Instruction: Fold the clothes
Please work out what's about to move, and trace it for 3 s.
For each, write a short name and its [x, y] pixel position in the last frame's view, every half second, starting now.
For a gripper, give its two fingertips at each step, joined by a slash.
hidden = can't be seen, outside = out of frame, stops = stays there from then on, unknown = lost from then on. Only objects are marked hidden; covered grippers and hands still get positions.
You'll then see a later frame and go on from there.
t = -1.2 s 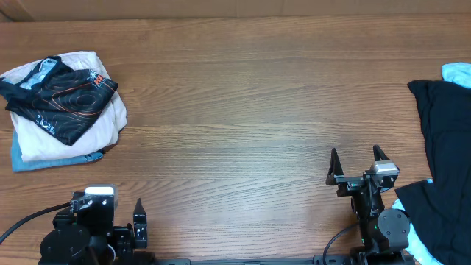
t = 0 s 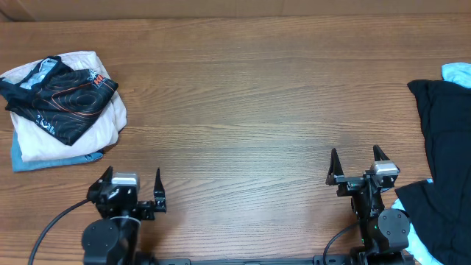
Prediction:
robot's left gripper: [113, 168]/[157, 169] [120, 152]/[162, 152] [125, 156]/[165, 156] stops

